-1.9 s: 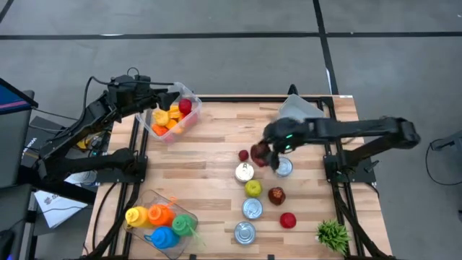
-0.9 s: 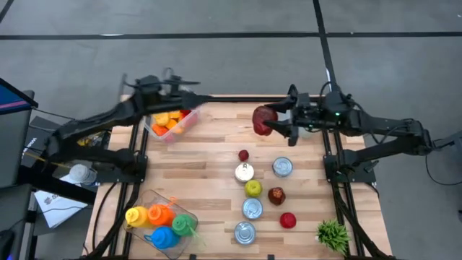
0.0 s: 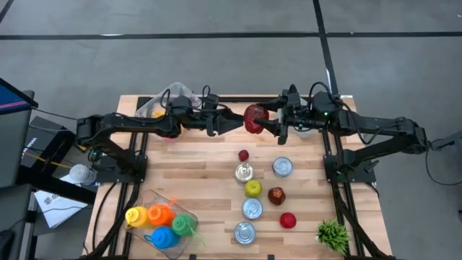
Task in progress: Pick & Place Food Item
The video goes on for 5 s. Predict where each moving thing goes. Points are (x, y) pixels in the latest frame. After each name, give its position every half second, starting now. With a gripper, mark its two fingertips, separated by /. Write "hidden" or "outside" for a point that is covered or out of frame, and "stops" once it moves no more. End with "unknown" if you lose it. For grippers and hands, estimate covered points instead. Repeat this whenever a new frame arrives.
dark red apple: (256, 119) (252, 120) (248, 121) (245, 122) (243, 123) (241, 124) (236, 121) (219, 113) (171, 103) hidden hidden
robot's left gripper: (248, 119)/(243, 124) (249, 121)/(245, 126) (249, 127)/(245, 132) (249, 127)/(246, 133) (249, 127)/(246, 133) (249, 128)/(246, 133) (249, 128)/(246, 133) (229, 117)/(230, 124) (165, 103)/(177, 109) (163, 114)/(175, 120) (162, 115)/(175, 122)
robot's right gripper: (255, 119)/(256, 106) (247, 122)/(249, 109) (245, 120)/(246, 107) (245, 123)/(245, 110) (239, 126)/(239, 113) (240, 126)/(240, 113) (240, 126)/(240, 109) (260, 123)/(259, 100) (260, 123)/(263, 101) (253, 126)/(256, 105) (254, 126)/(257, 104)

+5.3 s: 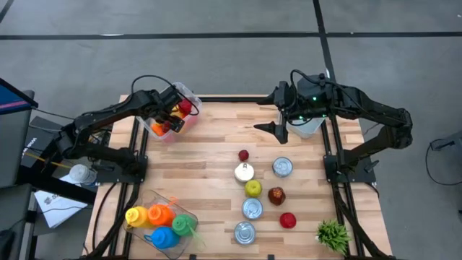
small red plum: (244, 155) (244, 155) (244, 155) (244, 155) (244, 155) (241, 152) (236, 138) (183, 116) hidden hidden hidden
robot's left gripper: (163, 115)/(175, 123) (172, 102)/(183, 108) (226, 119)/(231, 131) (248, 138)/(251, 150) (246, 144)/(250, 156) (241, 147)/(244, 156) (243, 137)/(246, 145) (181, 106)/(189, 113) (146, 107)/(156, 111) (152, 110)/(161, 115) (152, 114)/(160, 119)
robot's right gripper: (254, 126)/(257, 104) (264, 141)/(269, 122) (271, 167)/(276, 150) (275, 177)/(281, 161) (275, 178)/(281, 163) (274, 177)/(280, 162) (275, 177)/(280, 161) (275, 177)/(280, 161) (273, 173)/(278, 157) stops

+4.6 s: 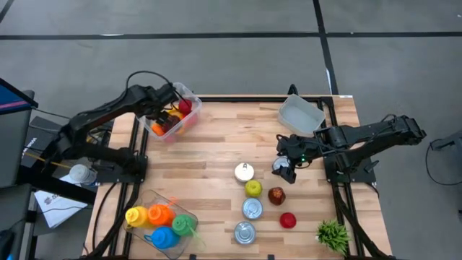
brownish red apple: (276, 196) (276, 196) (276, 196) (276, 196) (276, 196) (276, 196) (276, 194) (291, 172) (305, 151) (304, 143) (299, 137)
robot's left gripper: (152, 111)/(160, 116) (152, 114)/(160, 120) (151, 115)/(160, 122) (158, 115)/(170, 123) (178, 102)/(187, 109) (181, 102)/(189, 109) (181, 102)/(189, 109) (181, 102)/(189, 109) (181, 102)/(189, 109) (181, 103)/(189, 108) (211, 95)/(212, 101)
robot's right gripper: (271, 173)/(277, 157) (272, 173)/(277, 156) (272, 173)/(277, 156) (273, 177)/(278, 161) (280, 197)/(284, 181) (275, 196)/(278, 179) (273, 202)/(276, 186) (273, 198)/(275, 186) (300, 161)/(293, 149) (329, 141)/(317, 131) (300, 140)/(300, 129)

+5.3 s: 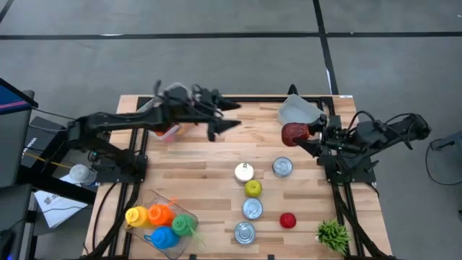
brownish red apple: (295, 134) (284, 136) (271, 134) (265, 136) (259, 138) (256, 139) (243, 127) (218, 118) (190, 110) (173, 105) (171, 105)
robot's left gripper: (240, 106)/(240, 121) (257, 116)/(257, 131) (258, 123)/(257, 141) (258, 127)/(257, 144) (258, 132)/(257, 146) (258, 133)/(257, 147) (250, 126)/(251, 140) (177, 91)/(191, 100) (163, 96)/(176, 103) stops
robot's right gripper: (295, 139)/(295, 128) (283, 141)/(284, 130) (269, 139)/(271, 128) (258, 145)/(258, 134) (258, 146)/(257, 134) (262, 147)/(261, 132) (283, 141)/(280, 125) (290, 136)/(288, 121) (287, 137)/(287, 122) stops

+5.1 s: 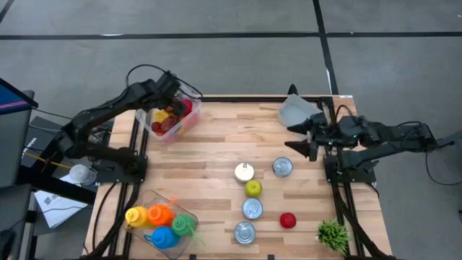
bright red round fruit: (288, 220) (288, 220) (287, 220) (287, 220) (287, 219) (282, 186) (275, 149) (272, 137) (271, 130) (268, 128) (263, 128)
robot's left gripper: (165, 96)/(180, 106) (169, 80)/(182, 88) (173, 82)/(186, 89) (176, 83)/(189, 90) (176, 83)/(189, 89) (186, 90)/(195, 91) (227, 107)/(231, 105) (254, 125)/(257, 121) (261, 134)/(263, 127) stops
robot's right gripper: (285, 142)/(286, 129) (285, 209)/(285, 191) (283, 229)/(281, 210) (285, 231)/(284, 212) (285, 226)/(286, 214) (276, 191)/(277, 179) (270, 150)/(272, 139) (268, 144)/(271, 132) (268, 136)/(271, 124) (262, 132)/(265, 120) (255, 133)/(258, 120)

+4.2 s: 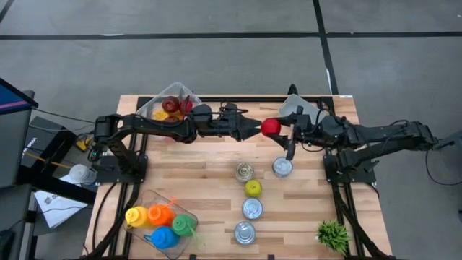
bright red round fruit: (271, 128) (266, 128) (261, 128) (259, 127) (255, 125) (240, 123) hidden hidden hidden hidden (150, 119)
robot's left gripper: (262, 131)/(262, 124) (262, 131)/(262, 124) (262, 132)/(262, 126) (262, 133)/(262, 128) (262, 129)/(261, 126) (234, 118)/(233, 124) (149, 100)/(163, 105) (141, 106)/(154, 113) (143, 106)/(155, 113) (144, 114)/(155, 121) (143, 110)/(158, 121)
robot's right gripper: (267, 133)/(270, 121) (258, 133)/(261, 120) (255, 132)/(258, 120) (255, 132)/(258, 119) (259, 128)/(264, 109) (283, 129)/(286, 107) (279, 132)/(283, 112) (272, 135)/(277, 115) stops

